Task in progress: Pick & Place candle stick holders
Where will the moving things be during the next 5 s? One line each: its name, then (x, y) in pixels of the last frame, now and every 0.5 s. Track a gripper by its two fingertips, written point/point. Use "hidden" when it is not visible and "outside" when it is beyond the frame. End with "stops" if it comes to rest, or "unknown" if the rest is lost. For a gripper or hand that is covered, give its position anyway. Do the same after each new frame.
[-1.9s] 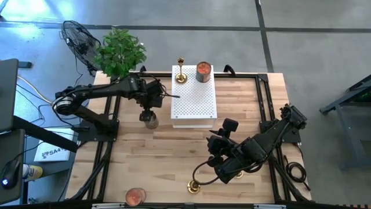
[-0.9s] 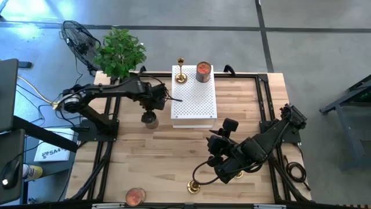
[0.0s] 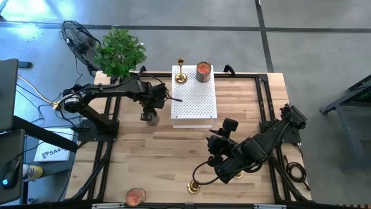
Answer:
smoky glass candle cup: (152, 118) (152, 116) (151, 116) (151, 119) (152, 120) (153, 120) (153, 121) (152, 123) (154, 125) (159, 127) (164, 124)
robot's left gripper: (152, 106)/(152, 108) (151, 106)/(150, 106) (149, 108)/(149, 108) (149, 109)/(149, 109) (150, 110)/(150, 110) (150, 110)/(150, 110) (150, 110)/(150, 110) (150, 111)/(150, 112) (153, 115)/(153, 115) (158, 116)/(158, 116) (165, 115)/(165, 115)
robot's right gripper: (207, 136)/(210, 130) (207, 136)/(210, 130) (207, 137)/(210, 131) (208, 139)/(210, 133) (202, 145)/(203, 138) (198, 158)/(198, 148) (195, 158)/(195, 139) (192, 158)/(193, 138) (196, 136)/(203, 119) (183, 135)/(189, 117) (181, 137)/(184, 118)

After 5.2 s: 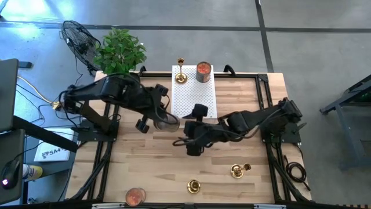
smoky glass candle cup: (166, 122) (166, 121) (166, 121) (165, 122) (163, 124) (160, 129) (158, 129) (134, 149) (115, 154) stops
robot's left gripper: (167, 112)/(167, 112) (167, 112)/(167, 112) (168, 112)/(168, 112) (170, 113)/(170, 113) (170, 113)/(170, 113) (171, 113)/(171, 113) (170, 115)/(170, 115) (171, 115)/(171, 115) (169, 109)/(169, 109) (157, 111)/(157, 111) (148, 116)/(148, 116)
robot's right gripper: (179, 137)/(182, 118) (176, 132)/(180, 114) (176, 128)/(181, 110) (169, 137)/(170, 119) (165, 139)/(165, 121) (164, 140)/(162, 121) (163, 137)/(162, 123) (163, 135)/(162, 125) (171, 138)/(170, 128) (183, 136)/(183, 126) (198, 126)/(200, 117)

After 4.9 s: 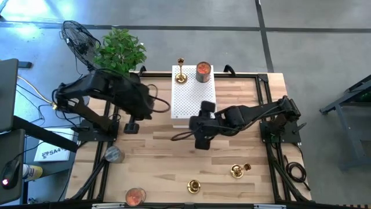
robot's left gripper: (151, 118)/(151, 118) (132, 106)/(132, 106) (127, 109)/(127, 109) (128, 101)/(131, 109) (127, 108)/(130, 119) (121, 121)/(125, 131) (122, 123)/(125, 135) (123, 120)/(127, 132) (118, 119)/(123, 132) (117, 126)/(122, 140) (109, 135)/(119, 147)

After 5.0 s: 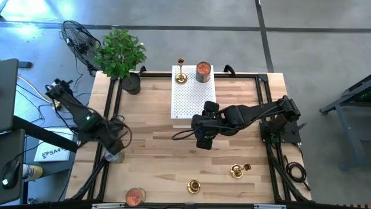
robot's left gripper: (109, 135)/(119, 147) (108, 148)/(118, 161) (108, 148)/(119, 159) (105, 146)/(116, 158) (109, 150)/(119, 163) (109, 150)/(118, 163) (112, 151)/(121, 163) (113, 151)/(122, 163) (114, 153)/(122, 165) (112, 151)/(121, 164) (115, 155)/(123, 167)
robot's right gripper: (197, 130)/(199, 120) (197, 130)/(198, 120) (194, 134)/(196, 125) (195, 143)/(195, 133) stops

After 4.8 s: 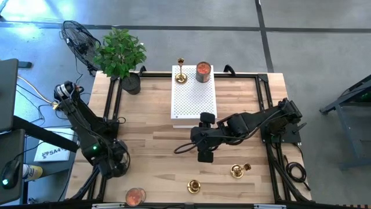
smoky glass candle cup: hidden hidden (126, 166) (132, 164) (133, 156) (134, 151) (135, 146) (135, 147) (134, 150) (134, 152) (134, 153)
robot's left gripper: (115, 155)/(123, 167) (117, 157)/(125, 170) (120, 157)/(127, 171) (122, 157)/(128, 171) (124, 158)/(131, 172) (118, 152)/(123, 167) (130, 139)/(131, 155) (134, 138)/(135, 154) (134, 143)/(135, 159) (136, 150)/(136, 166) (135, 151)/(136, 164)

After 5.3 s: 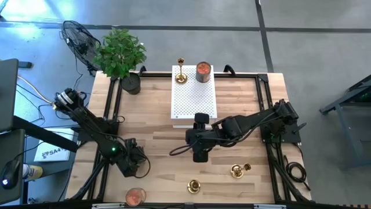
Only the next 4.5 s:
smoky glass candle cup: (135, 154) (144, 150) (155, 155) (157, 176) (155, 151) (167, 107) (191, 86) (204, 89) (201, 88) (194, 88)
robot's left gripper: (139, 152)/(139, 166) (148, 142)/(148, 157) (161, 142)/(162, 158) (169, 167)/(163, 185) (161, 147)/(165, 170) (175, 89)/(182, 110) (201, 77)/(201, 93) (213, 86)/(211, 100) (206, 83)/(206, 95) (202, 84)/(202, 96)
robot's right gripper: (189, 143)/(189, 133) (188, 148)/(188, 137) (185, 161)/(182, 151) (183, 174)/(179, 164) (184, 182)/(182, 173) (190, 182)/(188, 175) (199, 178)/(199, 171) (203, 172)/(205, 166) stops

